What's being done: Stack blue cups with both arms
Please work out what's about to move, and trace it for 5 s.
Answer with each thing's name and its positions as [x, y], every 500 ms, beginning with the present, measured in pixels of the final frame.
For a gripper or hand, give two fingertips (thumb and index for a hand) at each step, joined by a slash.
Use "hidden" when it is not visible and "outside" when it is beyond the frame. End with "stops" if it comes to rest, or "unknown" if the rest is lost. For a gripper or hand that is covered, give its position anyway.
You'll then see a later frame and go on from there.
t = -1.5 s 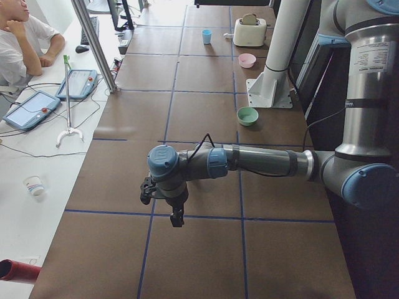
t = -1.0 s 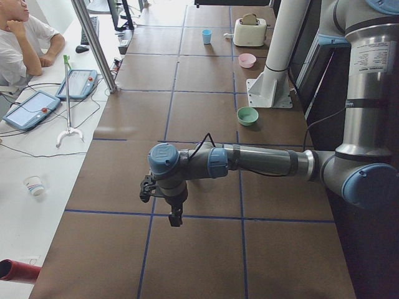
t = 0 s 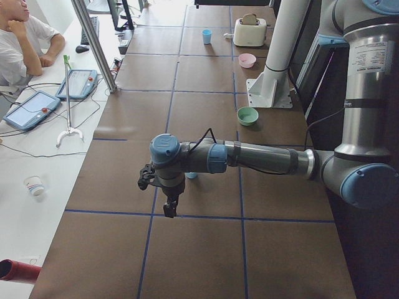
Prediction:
blue cup: [191, 169] [191, 169] [191, 169] [191, 169] [191, 169] [190, 156] [186, 131] [183, 107] [183, 92] [185, 86] [186, 85]
robot's left gripper: [176, 216]/[182, 194] [173, 213]/[181, 193] [178, 199]/[183, 180] [186, 185]/[187, 167] [193, 182]/[194, 165] [193, 182]/[194, 168] [190, 170]/[190, 168] [181, 115]/[180, 114] [182, 90]/[182, 89] [185, 89]/[185, 89] [187, 90]/[187, 89]
robot's right gripper: [197, 10]/[198, 6] [197, 12]/[197, 8] [197, 14]/[197, 11] [198, 15]/[198, 12] [198, 16]/[198, 12] [198, 16]/[198, 12] [198, 16]/[198, 12] [198, 16]/[198, 12] stops

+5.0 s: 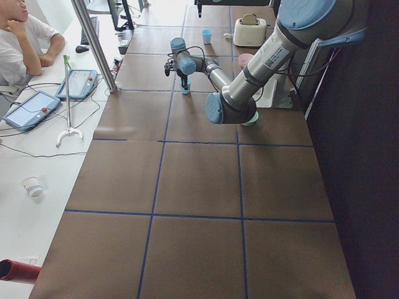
blue cup: [206, 37] [206, 37] [206, 37] [206, 37] [206, 36] [204, 34] [197, 33] [188, 41] [186, 60] [186, 68] [185, 76]
robot's left gripper: [187, 90]/[187, 89] [182, 87]/[182, 79] [180, 86]/[181, 75] [181, 86]/[181, 74] [182, 88]/[182, 76] [179, 87]/[179, 75] [171, 97]/[171, 84] [169, 115]/[171, 101] [169, 122]/[171, 108] stops
robot's right gripper: [199, 19]/[199, 15] [199, 23]/[198, 19] [201, 30]/[200, 26] [204, 32]/[203, 28] [206, 35]/[205, 31] [206, 37]/[206, 35] [196, 31]/[196, 30] [187, 39]/[187, 38] [187, 60]/[187, 60] [186, 72]/[186, 72] [186, 73]/[186, 73]

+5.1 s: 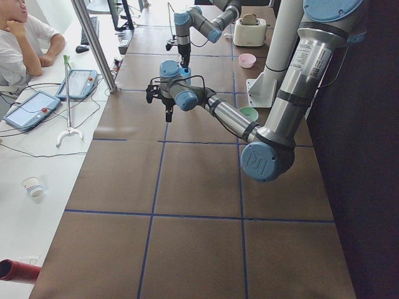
hand on the left: [4, 29]/[9, 22] [4, 29]/[9, 22] [4, 29]/[9, 22] [4, 29]/[9, 22] [4, 29]/[9, 22] [4, 29]/[9, 22] [4, 29]/[9, 22] [4, 28]/[10, 22] [6, 27]/[12, 21] [15, 23]/[20, 15] [19, 22]/[23, 14]
robot's left gripper: [169, 122]/[171, 108] [170, 121]/[171, 107] [170, 126]/[172, 112] [159, 151]/[165, 136] [147, 182]/[158, 164] [149, 200]/[159, 180] [156, 196]/[162, 175] [163, 199]/[168, 178] [164, 201]/[170, 179] [162, 201]/[169, 180] [161, 201]/[169, 180]
robot's right gripper: [186, 73]/[186, 73] [186, 74]/[186, 72] [183, 64]/[186, 59] [184, 35]/[185, 30] [186, 19]/[185, 14] [186, 14]/[185, 9] [186, 15]/[185, 11] [184, 12]/[184, 8] [187, 8]/[185, 3] stops

